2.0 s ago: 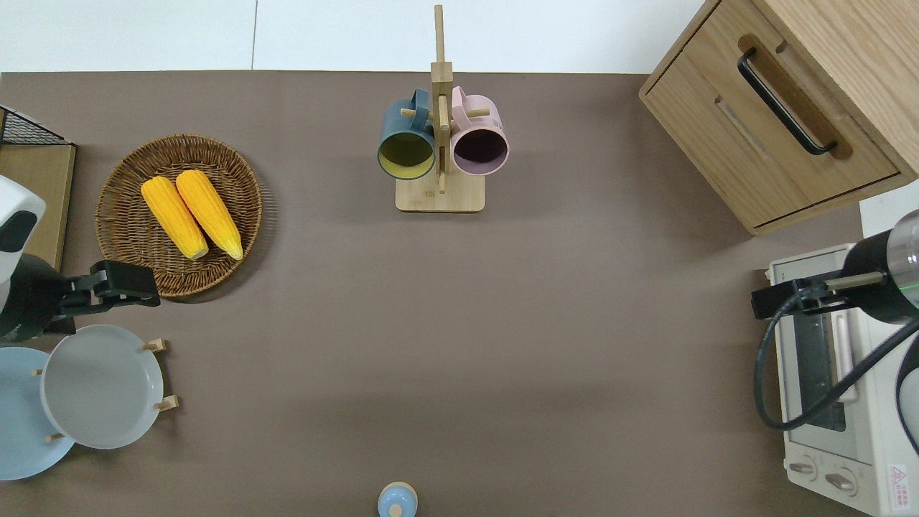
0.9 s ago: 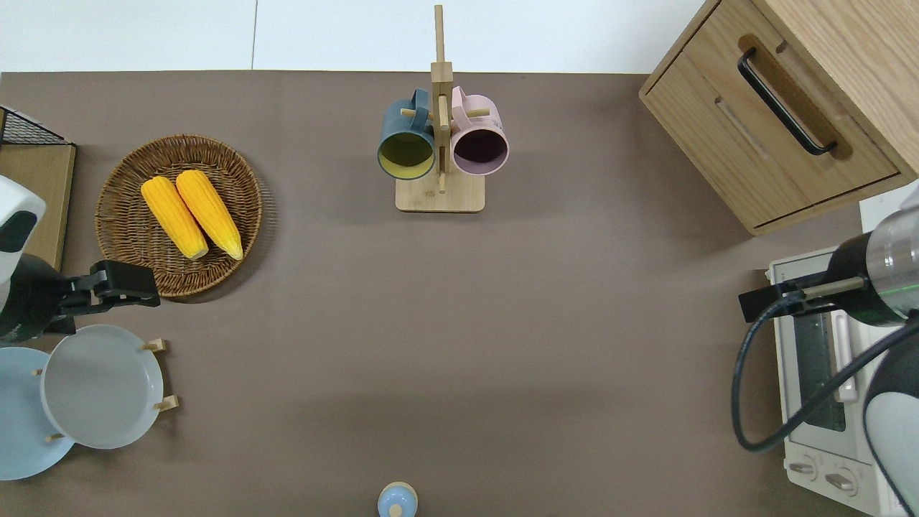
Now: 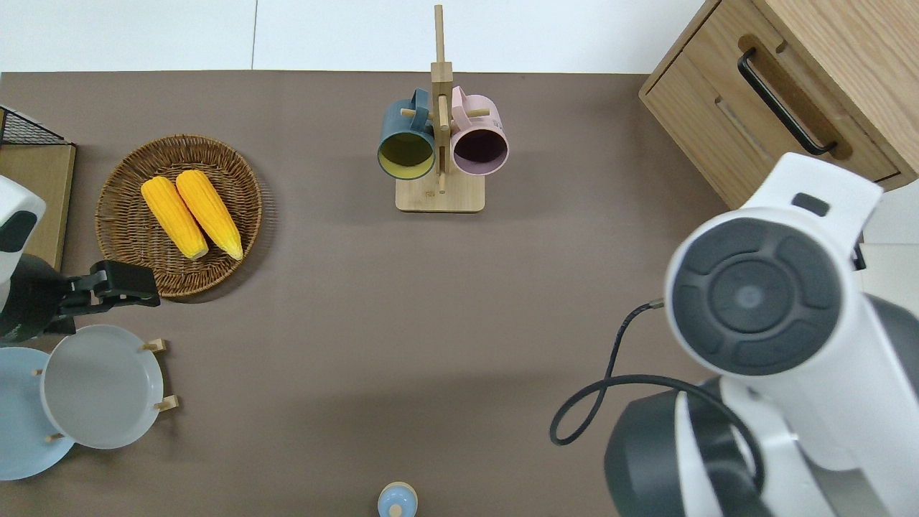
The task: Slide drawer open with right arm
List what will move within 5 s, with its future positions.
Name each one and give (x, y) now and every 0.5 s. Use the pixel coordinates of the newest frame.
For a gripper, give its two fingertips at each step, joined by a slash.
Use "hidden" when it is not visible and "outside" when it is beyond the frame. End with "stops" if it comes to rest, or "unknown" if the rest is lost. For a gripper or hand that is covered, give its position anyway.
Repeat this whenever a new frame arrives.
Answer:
wooden drawer with black handle: (870, 49) (870, 49) (870, 49) (870, 49) (870, 49) (870, 49) (870, 49) (870, 49) (870, 49) (870, 49) (846, 65)
right gripper: (850, 253)/(836, 270) (810, 212)/(793, 227) (762, 182)/(749, 197) (742, 157)/(732, 172) (758, 127)/(748, 141) (777, 110)/(766, 125) (788, 102)/(777, 117) (799, 98)/(788, 113) (801, 100)/(792, 111) (800, 102)/(794, 110) (774, 120)/(769, 127)

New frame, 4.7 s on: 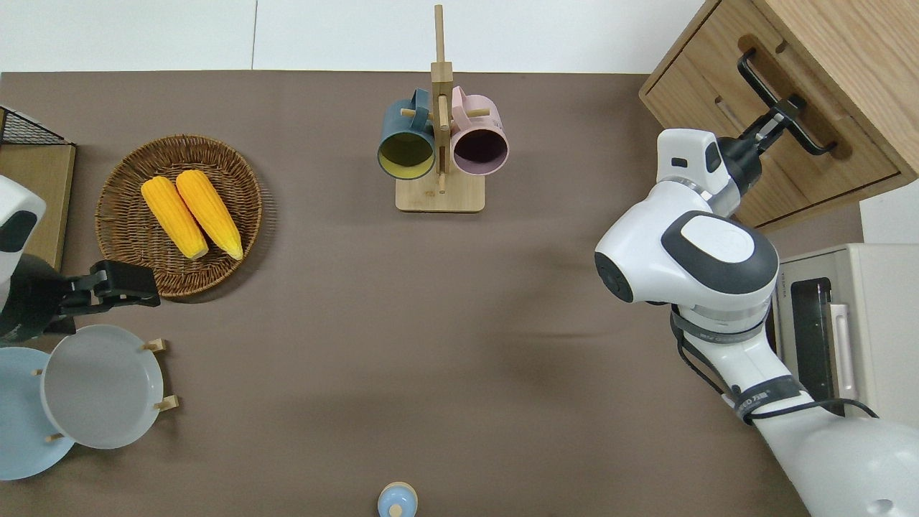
wooden drawer with black handle: (870, 49) (834, 73) (799, 98) (764, 122) (737, 141) (722, 151) stops
small green packet: hidden hidden hidden (732, 167) (706, 187) (692, 199) stops
right gripper: (800, 102)/(794, 109) (762, 128)/(756, 136) (723, 155)/(718, 162) (686, 181)/(680, 188) (658, 203)/(652, 210) (643, 215)/(638, 222) (643, 210)/(636, 223) (639, 202)/(629, 227) (620, 214)/(612, 236) (609, 233)/(601, 251) (644, 247)/(633, 264)

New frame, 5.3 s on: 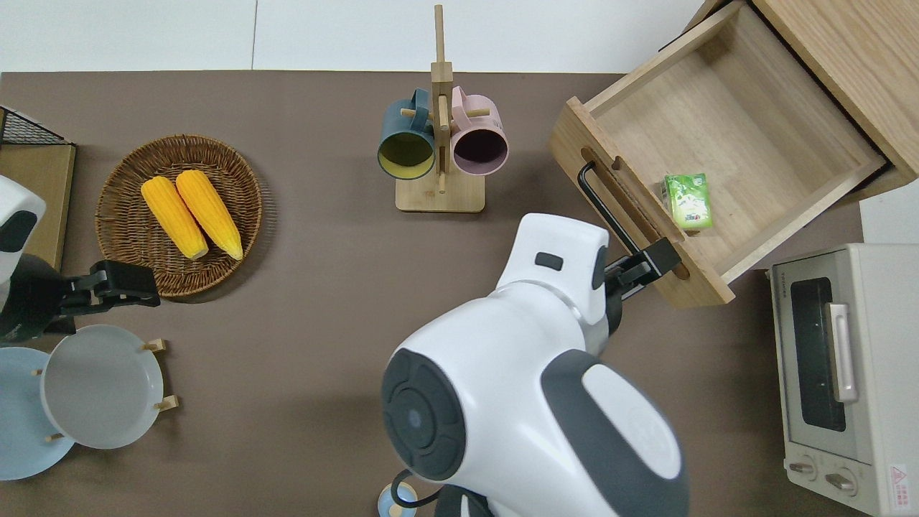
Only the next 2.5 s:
right gripper: (675, 251)/(663, 269) (702, 303)/(694, 320) (675, 286)/(679, 302) (693, 280)/(697, 297) (713, 274)/(716, 292) (728, 270)/(731, 287)

